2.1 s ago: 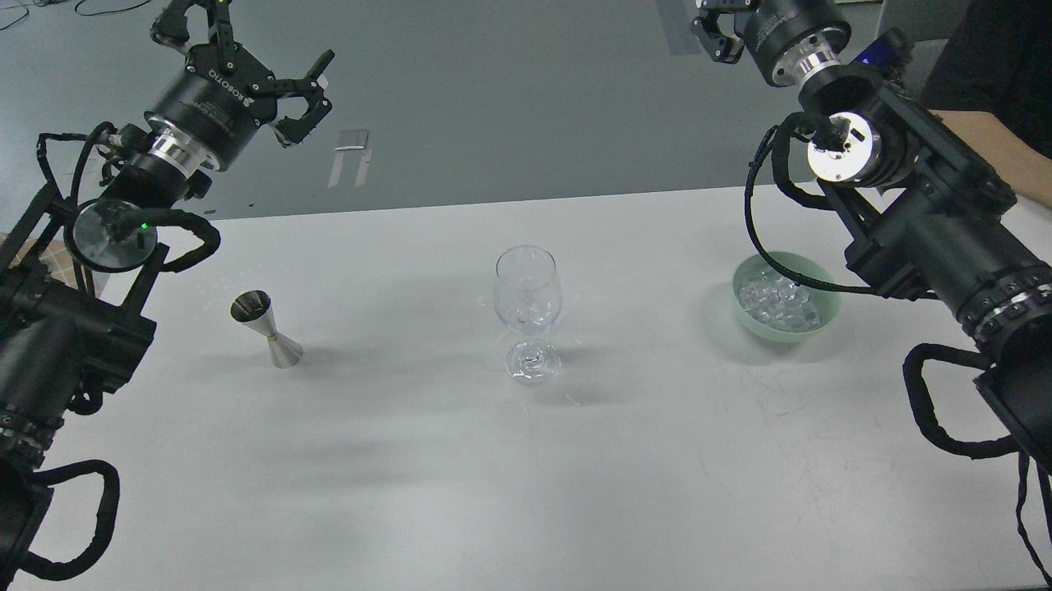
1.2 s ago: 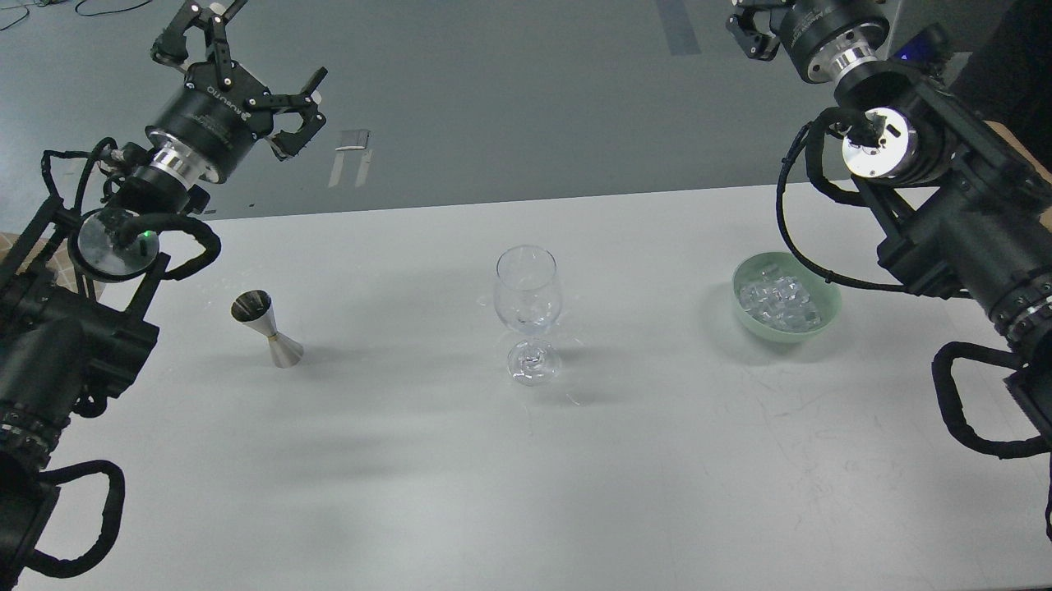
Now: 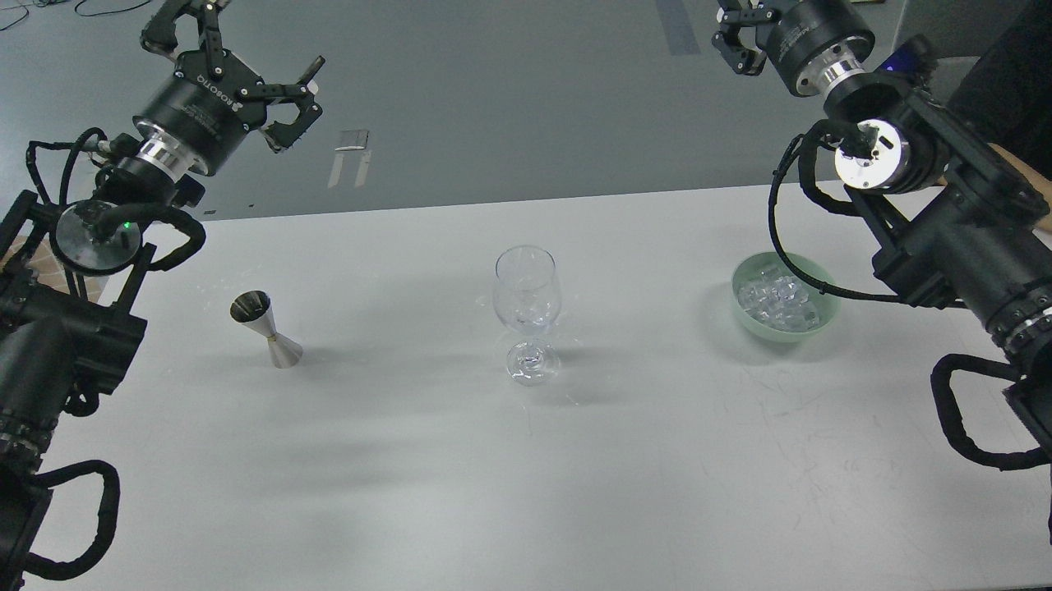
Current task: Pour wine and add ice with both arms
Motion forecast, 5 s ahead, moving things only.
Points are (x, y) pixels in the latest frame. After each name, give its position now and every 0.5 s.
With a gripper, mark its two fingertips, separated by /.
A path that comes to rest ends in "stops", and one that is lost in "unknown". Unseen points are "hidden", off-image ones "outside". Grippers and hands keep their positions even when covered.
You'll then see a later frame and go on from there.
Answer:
robot's left gripper: outside/(316, 56) (212, 28)/(291, 93) (226, 32)/(299, 101) (224, 13)/(298, 85) (235, 16)/(309, 87) (246, 20)/(318, 91) (249, 17)/(321, 88) outside/(326, 50) outside/(334, 53) outside/(321, 42) outside/(302, 43)

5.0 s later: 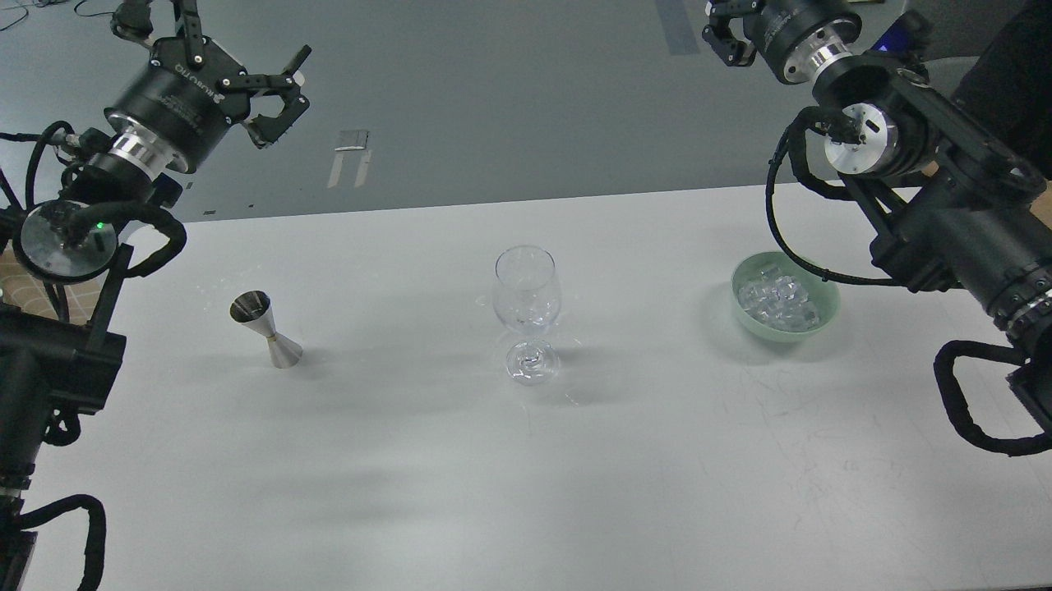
robot's left gripper: outside/(300, 45) (107, 117)/(205, 164) (144, 294)/(232, 311) (197, 339)/(275, 352) (215, 338)/(289, 348) (230, 321)/(300, 330) (218, 322)/(284, 327) (230, 320)/(288, 328) (232, 319)/(286, 325) (240, 310)/(286, 316) (245, 312)/(280, 316)
robot's right gripper: outside outside outside outside outside outside stops

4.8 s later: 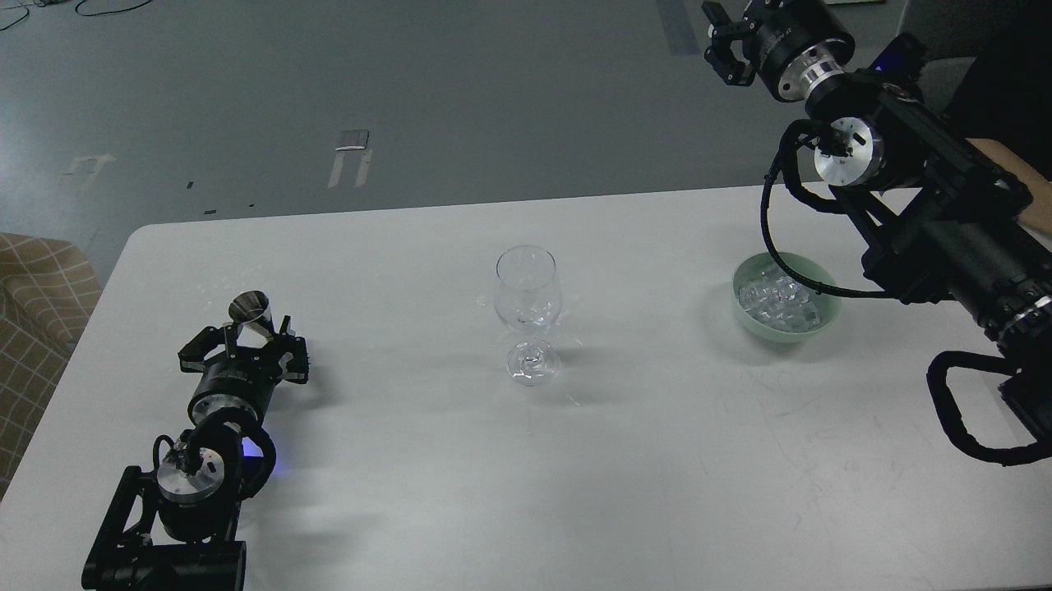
steel jigger: (266, 328) (261, 327) (255, 314) (262, 270) (326, 230) (381, 214) (397, 210) (422, 218) (451, 232) (455, 240) (462, 236)
robot's left gripper: (243, 314)/(283, 318) (253, 307)/(274, 309) (257, 302)/(260, 303) (254, 259)/(259, 259) (346, 211)/(351, 212) (398, 197)/(404, 199) (410, 197)/(414, 200) (436, 203)/(440, 207) (466, 214)/(470, 218) (469, 221)/(473, 226) (477, 218)/(480, 224)
robot's right gripper: outside/(711, 5) outside/(710, 8) outside/(711, 8) outside/(714, 8) outside/(723, 27) outside/(762, 53) (820, 1)/(758, 67) stops

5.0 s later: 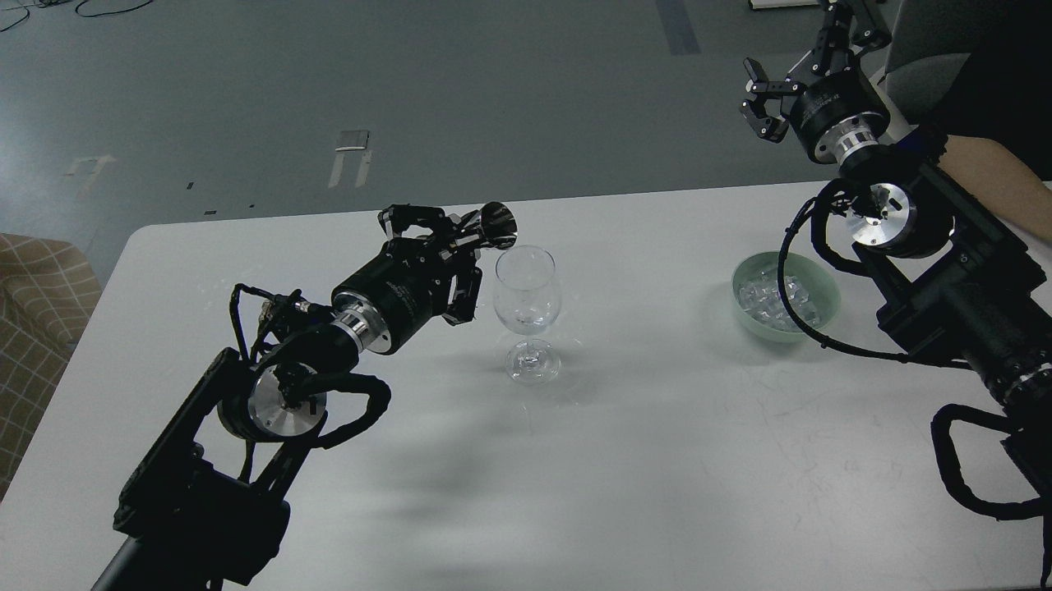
steel jigger: (462, 236) (457, 235) (449, 230) (458, 231) (454, 230) (454, 222) (455, 213) (465, 209) (452, 197) (450, 179) (372, 219)
robot's left gripper: (477, 218)/(480, 224) (470, 216)/(473, 222) (463, 213)/(466, 219) (471, 211)/(473, 216) (466, 209)/(467, 215) (466, 190)/(467, 196) (462, 183)/(462, 189) (474, 178)/(474, 184) (472, 171)/(470, 177) (466, 156)/(466, 164) (334, 155)/(342, 160)

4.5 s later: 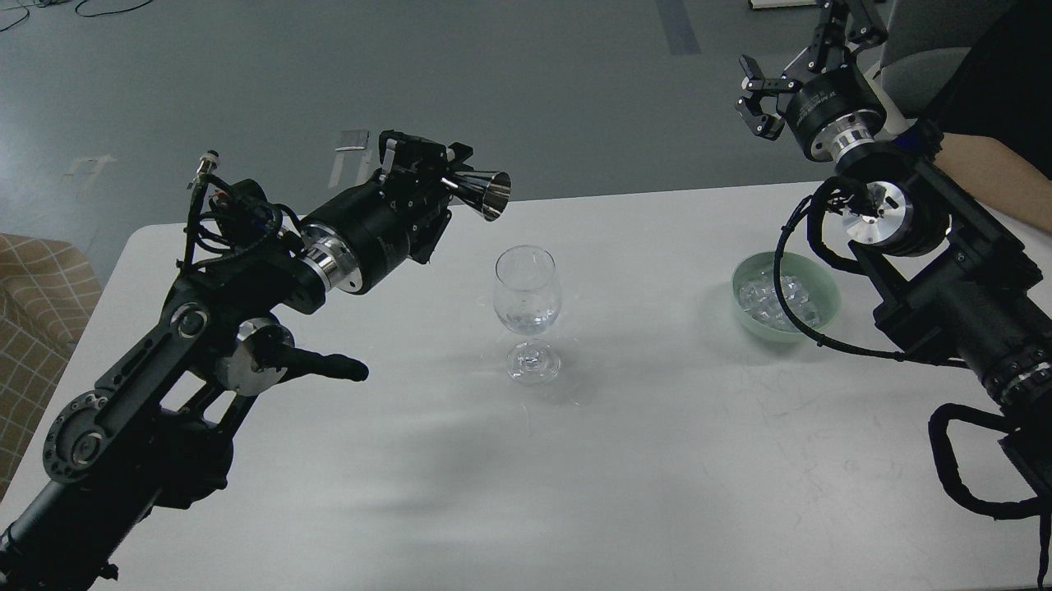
steel jigger: (450, 179) (370, 220) (290, 262) (266, 303) (270, 317) (274, 322) (278, 328) (283, 333) (286, 338) stops
robot's left gripper: (466, 154)/(466, 162) (329, 156)/(338, 162) (259, 240)/(270, 243) (258, 283)/(284, 288) (259, 286)/(287, 291) (259, 291)/(290, 298) (260, 294)/(294, 301) (262, 300)/(298, 308) (262, 304)/(300, 312) (258, 303)/(303, 313) (244, 305)/(316, 321)

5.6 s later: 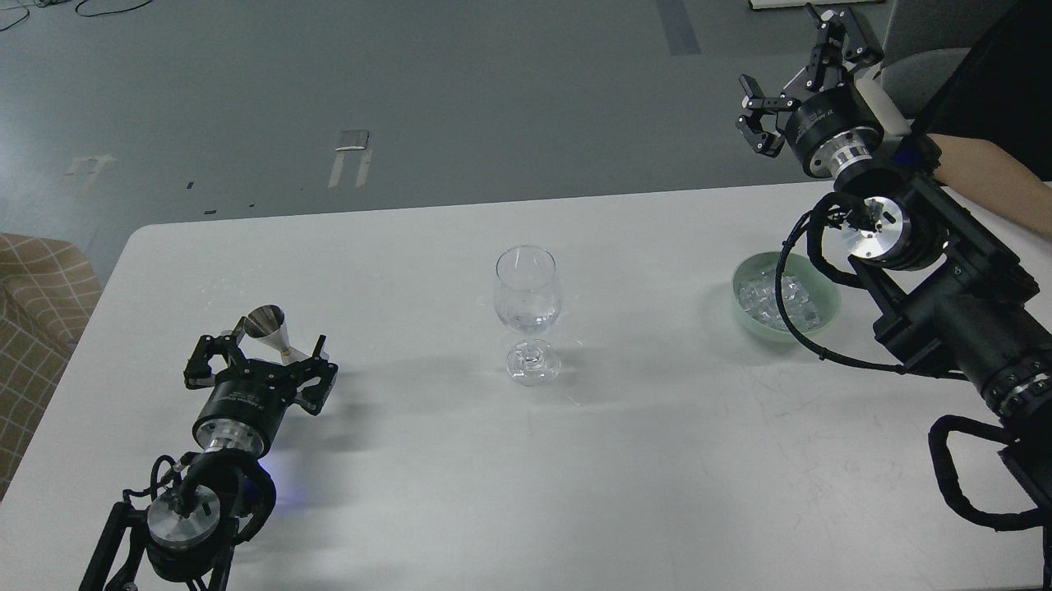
robot's left gripper: (246, 321)/(317, 337) (235, 348)/(308, 364) (96, 335)/(184, 349) outside/(26, 241) outside/(58, 143) (94, 52)/(158, 129) (138, 60)/(199, 134) (183, 75)/(240, 145) (203, 79)/(260, 149) (210, 77)/(266, 148) (214, 78)/(270, 148)
robot's right gripper: (807, 14)/(748, 79) (809, 16)/(749, 80) (811, 15)/(751, 79) outside/(756, 66) outside/(757, 62) (761, 23)/(761, 87) (796, 127)/(847, 133) (813, 251)/(870, 231) (803, 271)/(842, 260) (799, 275)/(832, 266) (796, 284)/(829, 275)

